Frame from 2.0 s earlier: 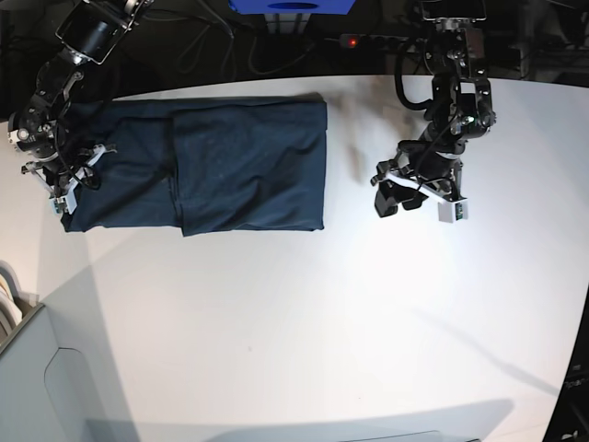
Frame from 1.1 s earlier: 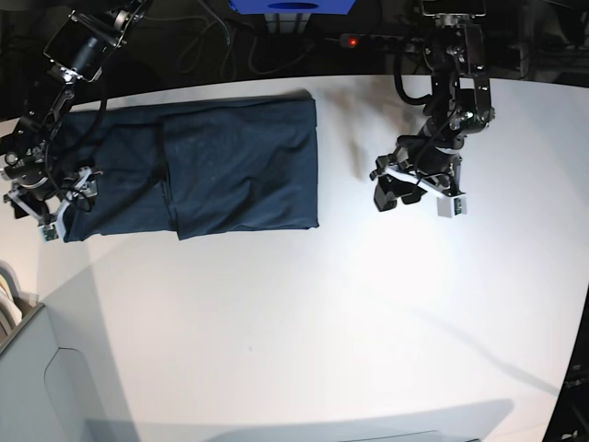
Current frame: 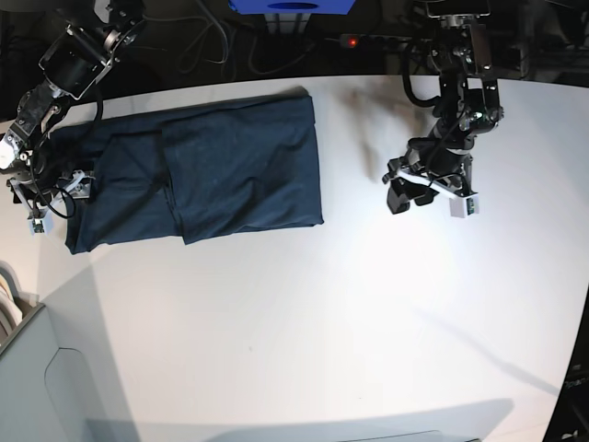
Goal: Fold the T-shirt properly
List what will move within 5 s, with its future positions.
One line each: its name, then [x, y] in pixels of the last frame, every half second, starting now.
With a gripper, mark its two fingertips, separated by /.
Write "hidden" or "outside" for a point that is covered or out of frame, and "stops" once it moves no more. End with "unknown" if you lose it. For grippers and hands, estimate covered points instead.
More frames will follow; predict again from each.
dark blue T-shirt: [194, 171] [196, 173] [197, 173] [199, 173] [213, 175] [244, 176] [263, 172] [268, 168] stops
robot's left gripper: [430, 211]/[408, 218] [429, 210]/[408, 217] [425, 211]/[403, 218] [382, 200]/[360, 205] [360, 203]/[359, 203] [359, 203]/[359, 204] [359, 204]/[359, 204] [360, 202]/[360, 202] [364, 205]/[364, 205] [420, 188]/[420, 188] [453, 187]/[453, 187]
robot's right gripper: [85, 200]/[49, 200] [86, 207]/[70, 206] [82, 210]/[80, 210] [93, 215]/[91, 215] [124, 246]/[122, 246] [243, 229]/[241, 230] [290, 201]/[288, 203] [314, 185]/[312, 187] [326, 182]/[325, 184] [334, 169]/[319, 192] [301, 199]/[269, 233]

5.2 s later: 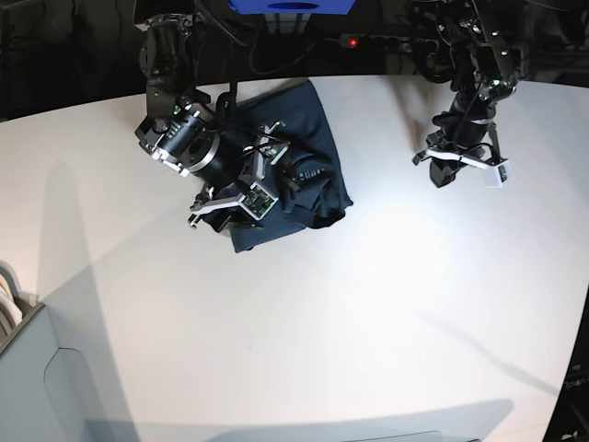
robot's left gripper: [452, 190]/[452, 190] [453, 192]/[452, 192] [455, 199]/[455, 199] [456, 203]/[456, 203] [471, 201]/[471, 201] [484, 196]/[484, 196] [498, 190]/[498, 190] [514, 168]/[513, 168] [510, 165]/[510, 165] [416, 167]/[398, 182] [342, 167]/[319, 176]
robot's right gripper: [287, 199]/[255, 230] [287, 194]/[286, 195] [322, 138]/[321, 140] [317, 117]/[310, 132] [304, 138]/[284, 173] [337, 93]/[325, 128] [315, 180]/[292, 215] [341, 189]/[321, 218] [376, 174]/[361, 209] [256, 240]/[227, 268] [205, 243]/[172, 264]

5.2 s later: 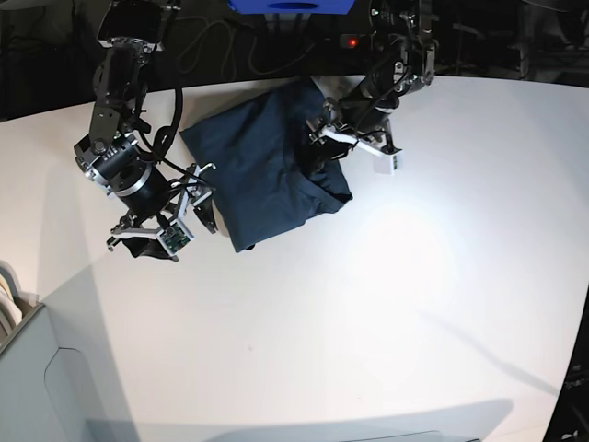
dark blue T-shirt: [267, 162] [267, 161] [268, 161] [268, 160] [257, 178] [230, 191] [205, 181] [200, 185] [201, 189] stops
robot's left gripper: [345, 160]/[322, 170] [351, 158]/[327, 166] [357, 149]/[333, 159] [341, 158]/[338, 159] [325, 204]/[321, 204] [265, 267]/[262, 264] [185, 249]/[185, 245] [189, 279]/[187, 261] [188, 326]/[181, 307] [441, 311]/[424, 304] [512, 237]/[496, 239]
robot's right gripper: [201, 241]/[169, 262] [199, 240]/[167, 261] [199, 240]/[167, 261] [196, 240]/[164, 262] [169, 245]/[136, 263] [102, 238]/[68, 247] [77, 210]/[43, 215] [75, 201]/[41, 205] [73, 196]/[37, 201] [149, 202]/[148, 202] [168, 174]/[167, 174]

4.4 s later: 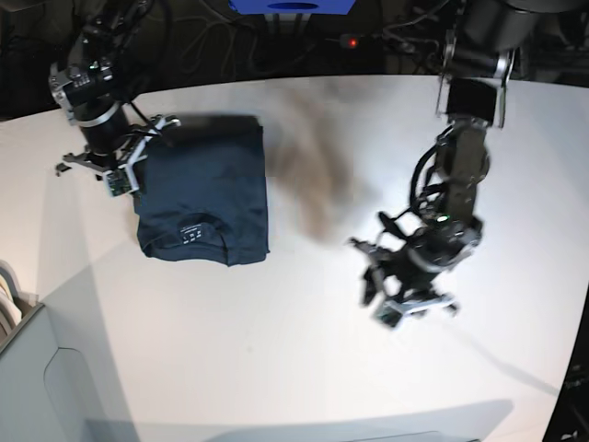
robot's left gripper: [400, 328]/[383, 318] [511, 243]/[496, 245] [506, 219]/[490, 221] [502, 199]/[487, 200] [512, 191]/[497, 193] [513, 191]/[498, 193] [520, 181]/[505, 184] [519, 178]/[504, 181] [518, 161]/[503, 163] [483, 42]/[483, 42] [443, 11]/[443, 11]
robot's right gripper: [133, 200]/[131, 201] [166, 176]/[165, 176] [194, 187]/[193, 188] [246, 154]/[245, 155] [202, 169]/[201, 169] [184, 171]/[182, 172] [142, 158]/[141, 158] [147, 161]/[146, 161] [93, 153]/[92, 154] [106, 59]/[105, 59] [156, 37]/[155, 37]

